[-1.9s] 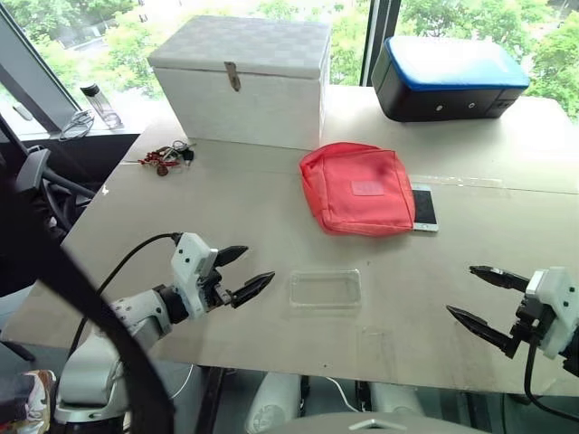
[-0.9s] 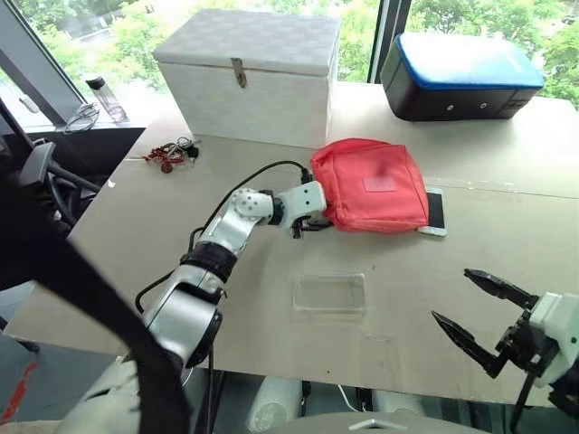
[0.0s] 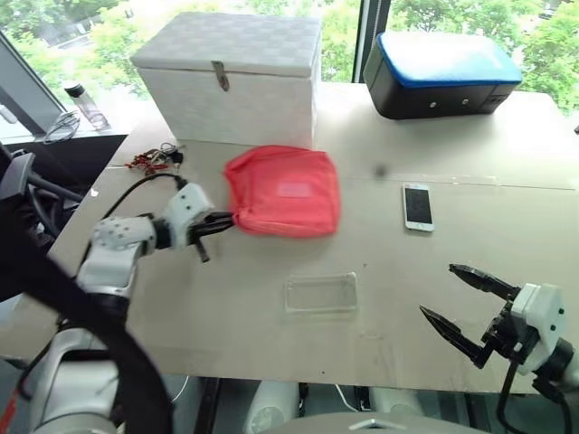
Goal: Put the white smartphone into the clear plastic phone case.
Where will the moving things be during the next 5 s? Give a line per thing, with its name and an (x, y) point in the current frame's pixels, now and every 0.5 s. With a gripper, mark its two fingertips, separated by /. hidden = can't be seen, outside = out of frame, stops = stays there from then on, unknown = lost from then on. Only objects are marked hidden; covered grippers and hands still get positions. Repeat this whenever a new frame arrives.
red fabric pouch: (283, 191) (223, 200) stops
clear plastic phone case: (326, 289) (326, 289) (326, 289) (328, 291) (326, 261) (348, 217) (368, 231) (367, 241) stops
left gripper: (237, 215)/(237, 220) (151, 213)/(174, 230) (267, 258)/(277, 292) (320, 294)/(322, 313) (321, 271)/(321, 275) (344, 226)/(344, 230) (361, 241)/(361, 244) (360, 229)/(364, 263) (332, 201)/(348, 242) (317, 205)/(338, 246) (305, 219)/(326, 257)
right gripper: (449, 267)/(420, 307) (428, 259)/(407, 302) (435, 289)/(417, 337) (444, 296)/(426, 348) (442, 285)/(422, 334) (434, 268)/(407, 307) (450, 247)/(412, 270) (444, 226)/(408, 234) (439, 211)/(407, 215) (438, 203)/(408, 208) (439, 197)/(410, 203)

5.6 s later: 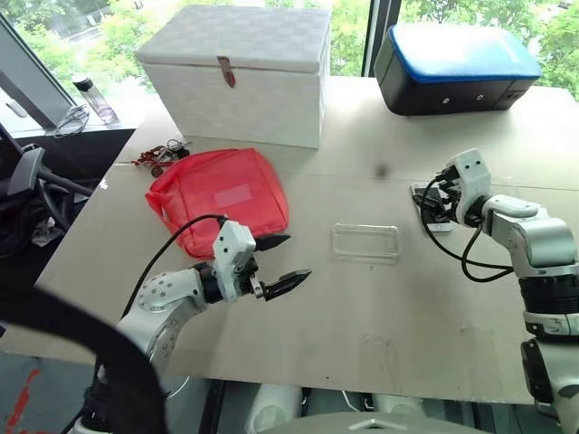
white smartphone: (431, 207) (430, 207) (431, 208) (431, 210) (403, 203) (386, 217) (382, 231) (378, 237) (376, 243) (374, 246) (372, 250)
left gripper: (291, 236)/(312, 271) (297, 232)/(319, 268) (305, 229)/(327, 264) (304, 228)/(327, 263) (300, 227)/(324, 261) (285, 235)/(310, 268) (276, 234)/(302, 265) (277, 233)/(302, 267) (275, 235)/(296, 274) (274, 238)/(294, 277) (271, 240)/(291, 278)
right gripper: (441, 190)/(413, 197) (443, 198)/(414, 207) (445, 208)/(416, 216) (447, 210)/(418, 218) (419, 204)/(396, 216) (397, 205)/(388, 233) (388, 214)/(390, 247) (383, 219)/(387, 253) (380, 225)/(385, 258) (378, 225)/(384, 261) (376, 223)/(384, 264)

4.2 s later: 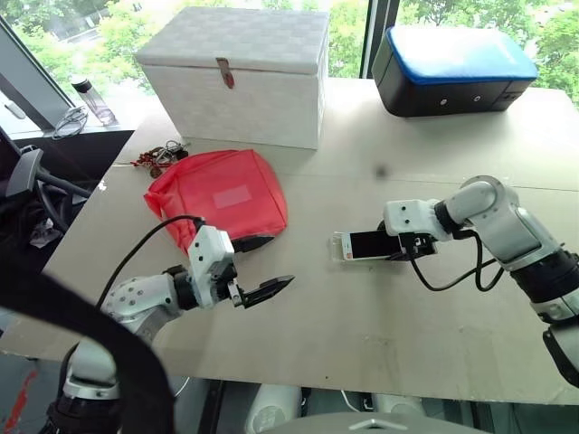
left gripper: (275, 237)/(295, 277) (273, 239)/(293, 278) (271, 240)/(291, 278) (272, 241)/(292, 278) (274, 241)/(294, 279) (271, 241)/(290, 282) (268, 239)/(283, 284) (271, 234)/(287, 278) (274, 233)/(291, 276) (276, 234)/(293, 277) (278, 236)/(296, 280)
right gripper: (379, 226)/(385, 259) (377, 224)/(384, 262) (379, 221)/(384, 255) (371, 218)/(372, 238) (360, 217)/(359, 241) (372, 217)/(368, 251) (375, 217)/(370, 250) (379, 223)/(376, 258) (378, 229)/(376, 264) stops

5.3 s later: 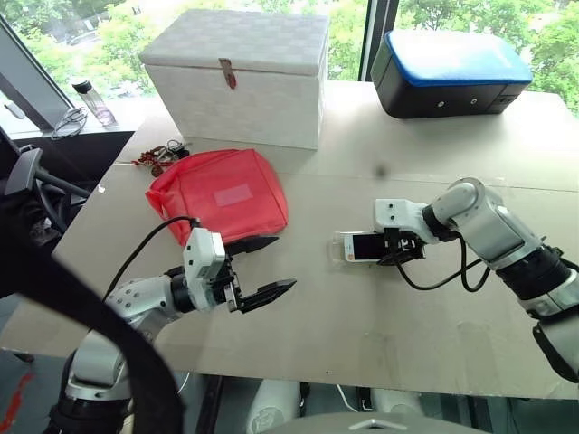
left gripper: (280, 237)/(297, 280) (281, 234)/(299, 278) (280, 235)/(299, 277) (284, 236)/(303, 278) (286, 237)/(304, 278) (287, 238)/(306, 278) (286, 240)/(304, 279) (286, 241)/(304, 279) (287, 239)/(306, 278) (289, 237)/(308, 275) (301, 237)/(312, 257)
right gripper: (375, 230)/(376, 263) (379, 223)/(379, 263) (385, 224)/(384, 239) (359, 232)/(358, 238) (366, 230)/(368, 237) (372, 248)/(372, 252) (377, 256)/(377, 261) (374, 258)/(374, 262) (359, 245)/(359, 249) (352, 244)/(352, 248) (381, 219)/(382, 222)

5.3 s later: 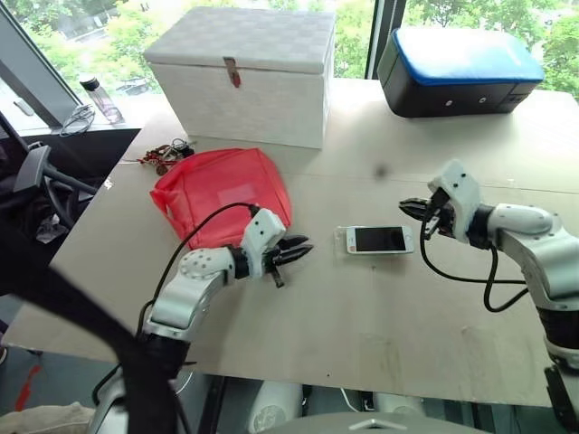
white smartphone: (380, 240) (378, 239) (376, 238) (372, 237) (374, 237) (375, 237) (370, 237) (363, 238) stops
left gripper: (308, 238)/(314, 246) (322, 240)/(322, 243) (331, 239)/(332, 243) (338, 239)/(338, 242) (340, 239)/(340, 242) (340, 238)/(340, 242) (334, 235)/(334, 238) (339, 229)/(339, 233) (359, 231)/(359, 237) (360, 236)/(360, 241) (342, 236)/(348, 244)
right gripper: (399, 203)/(400, 207) (409, 217)/(409, 221) (408, 227)/(408, 230) (401, 234)/(401, 238) (385, 235)/(385, 239) (390, 232)/(390, 236) (406, 231)/(406, 235) (393, 228)/(393, 231) (385, 219)/(385, 223) (381, 232)/(381, 237) (402, 243)/(395, 252)

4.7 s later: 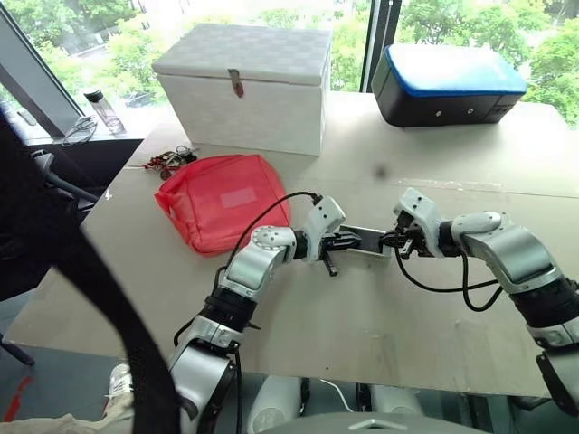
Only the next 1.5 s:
left gripper: (361, 238)/(361, 242) (329, 234)/(339, 246) (298, 231)/(316, 249) (272, 228)/(299, 252)
right gripper: (380, 238)/(380, 242) (416, 247)/(405, 258) (452, 256)/(429, 274) (481, 263)/(449, 287)

